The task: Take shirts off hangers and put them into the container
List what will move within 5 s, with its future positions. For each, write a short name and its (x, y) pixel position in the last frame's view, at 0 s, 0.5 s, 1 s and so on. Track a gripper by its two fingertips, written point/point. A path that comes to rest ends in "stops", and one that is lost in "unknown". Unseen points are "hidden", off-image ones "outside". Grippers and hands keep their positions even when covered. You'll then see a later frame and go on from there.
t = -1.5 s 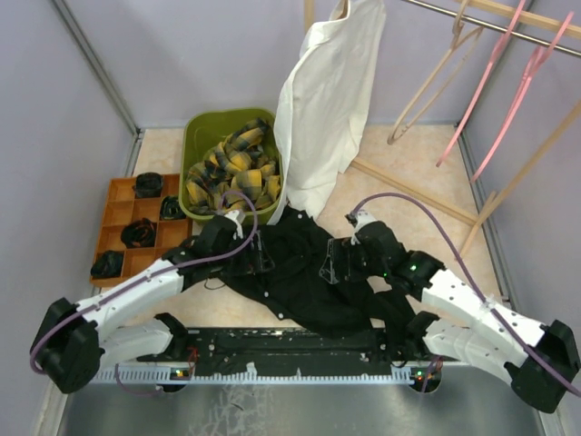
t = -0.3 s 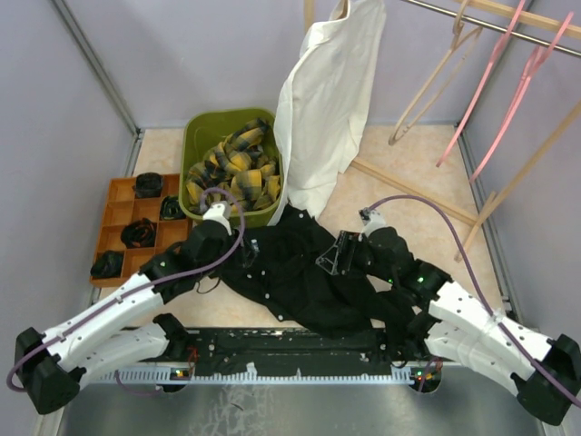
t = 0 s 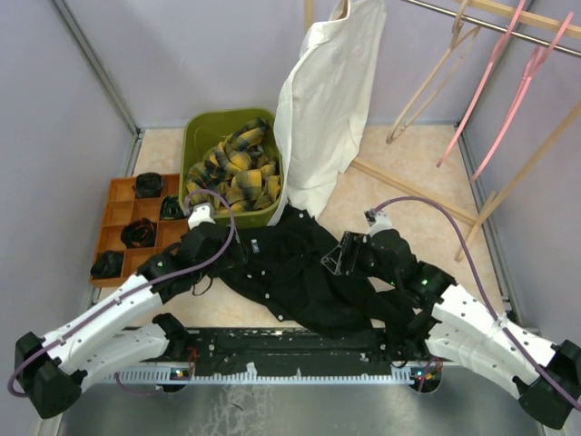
robot's left gripper: (215, 256)/(245, 249) (241, 257)/(247, 255) (292, 282)/(294, 282) (285, 281)/(310, 289) (286, 274)/(306, 282) (278, 269)/(278, 269) (272, 248)/(272, 248) (277, 275)/(301, 294) (278, 278)/(305, 290) (301, 281)/(303, 281) (288, 273)/(289, 274)
robot's right gripper: (323, 259)/(342, 261) (318, 273)/(339, 275) (315, 282)/(324, 284) (317, 273)/(327, 275) (340, 262)/(352, 265) (352, 261)/(365, 266) (352, 260)/(366, 266) (351, 260)/(367, 267) (351, 264)/(369, 271) (347, 261)/(366, 268) (347, 260)/(367, 267)

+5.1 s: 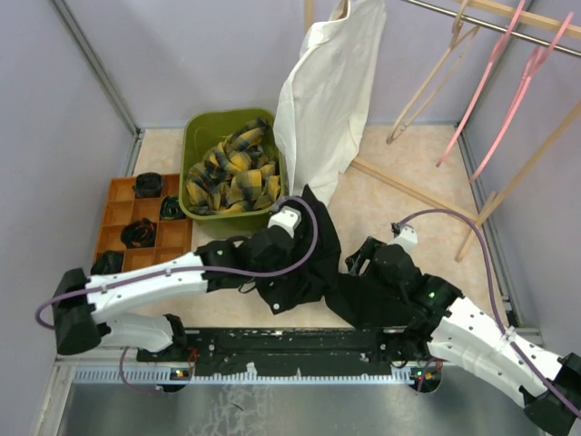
black button-up shirt: (315, 268) (266, 194) (237, 152) (241, 163) (244, 173) (246, 180) stops
robot's left gripper: (288, 260)/(289, 260) (254, 193)/(256, 194) (199, 107)/(200, 107) (228, 168)/(230, 168) (220, 171)/(240, 170) (204, 145)/(235, 142) (202, 163)/(232, 158) (212, 196)/(236, 191) (219, 224)/(239, 217) (232, 241)/(251, 233) (258, 253)/(278, 245)

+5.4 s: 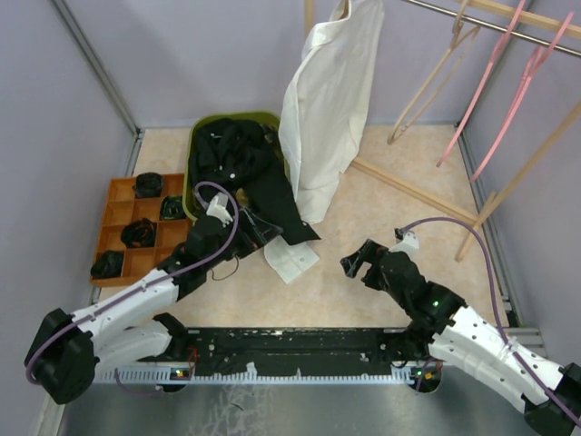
black button-up shirt: (246, 179) (246, 177) (246, 178) (246, 178) (245, 177) (245, 176) (244, 175) (243, 174) (243, 171) (235, 161) (235, 162)
robot's left gripper: (264, 240)/(281, 229) (271, 235)/(281, 227) (268, 221)/(268, 221) (257, 227)/(260, 226) (250, 243)/(269, 236) (259, 233)/(274, 228) (270, 231)/(280, 227) (272, 227)/(275, 225) (268, 205)/(268, 205) (241, 148)/(241, 148) (263, 205)/(263, 205)
robot's right gripper: (342, 261)/(367, 270) (344, 262)/(369, 272) (344, 262)/(369, 272) (333, 257)/(356, 263) (290, 231)/(314, 228) (285, 228)/(288, 227) (281, 229)/(282, 229) (276, 234)/(276, 234) (282, 230)/(296, 228) (318, 231)/(335, 229) (322, 239)/(340, 239)

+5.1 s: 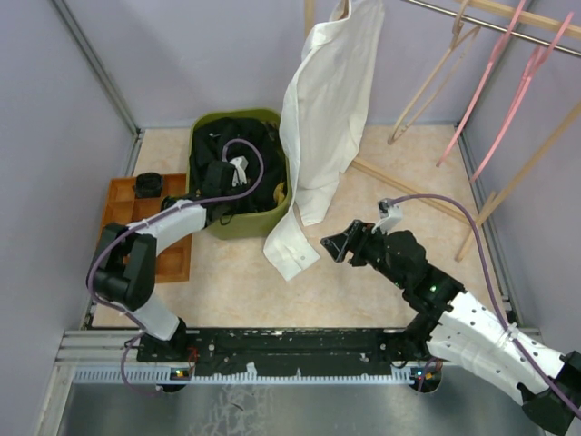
white dress shirt: (325, 121) (325, 121) (325, 121) (325, 121) (325, 121) (325, 121) (325, 121) (325, 121) (325, 123) (325, 130) (325, 136)
robot's left gripper: (263, 212)/(265, 211) (249, 202)/(266, 200) (235, 179)/(259, 179) (240, 201)/(262, 197) (222, 201)/(246, 199) (194, 219)/(220, 217) (195, 228)/(220, 225) (188, 228)/(216, 225) stops
robot's right gripper: (323, 239)/(341, 240) (327, 243)/(346, 243) (332, 244)/(352, 245) (333, 247)/(354, 249) (332, 245)/(354, 246) (323, 222)/(347, 216) (305, 204)/(338, 194) (301, 171)/(339, 163) (305, 123)/(347, 122) (278, 81)/(320, 86) (301, 78)/(326, 83)

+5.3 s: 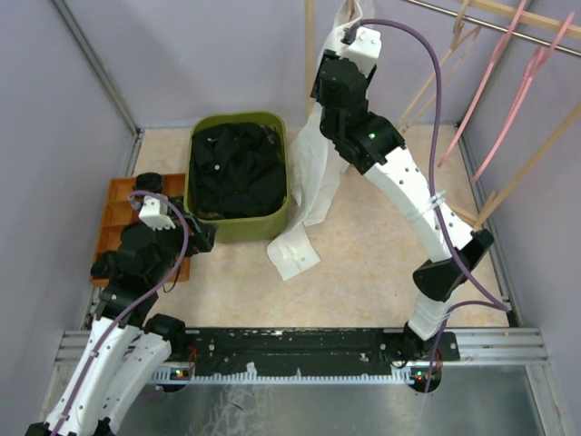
white dress shirt: (325, 141) (325, 143) (325, 145) (333, 148) (337, 151) (341, 151) (344, 150) (347, 149) (350, 148) (354, 146) (356, 144)
beige wooden hanger: (343, 38) (346, 41) (348, 43) (357, 45) (358, 48) (365, 46) (368, 46) (368, 47) (369, 48) (372, 48) (373, 46)
robot's right gripper: (327, 75)/(347, 80) (340, 87)/(343, 87) (349, 81)/(352, 81) (364, 74)/(367, 75) (362, 86)/(365, 87) (367, 102)/(382, 104) (375, 94)/(377, 94) (387, 84)/(389, 84) (385, 84)/(387, 84) (391, 84)/(393, 85) (396, 79)/(398, 80)

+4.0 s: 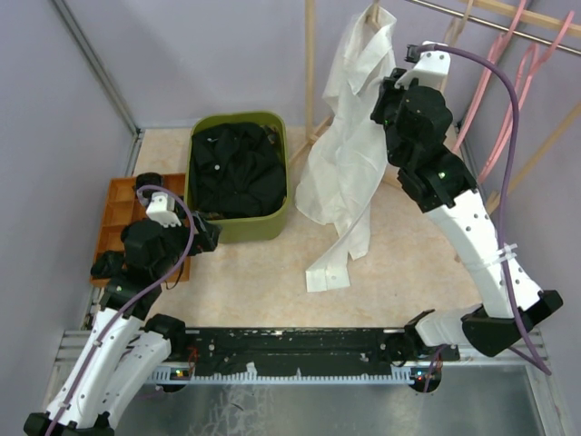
white dress shirt: (350, 148) (354, 146) (356, 144) (357, 136) (350, 152) (341, 179) (334, 209) (330, 220) (327, 224) (330, 223) (334, 223)
beige wooden hanger: (369, 48) (372, 48) (373, 45) (369, 40) (349, 59) (323, 101) (312, 159) (306, 182) (301, 192) (315, 183) (329, 174)
robot's left gripper: (191, 229)/(220, 226) (191, 229)/(219, 226) (191, 229)/(219, 226) (191, 229)/(219, 226) (191, 228)/(219, 226) (191, 228)/(219, 226) (193, 228)/(220, 226) (208, 222)/(230, 223) (234, 222)/(248, 225) (250, 228)/(260, 234) (255, 222)/(266, 232)
robot's right gripper: (385, 84)/(387, 84) (391, 85)/(393, 85) (396, 79)/(398, 80) (396, 78)/(399, 79) (382, 98)/(384, 98) (368, 144)/(370, 143) (365, 195)/(367, 194) (358, 226)/(360, 225) (347, 242)/(348, 241) (340, 249)/(341, 248) (380, 242)/(381, 240)

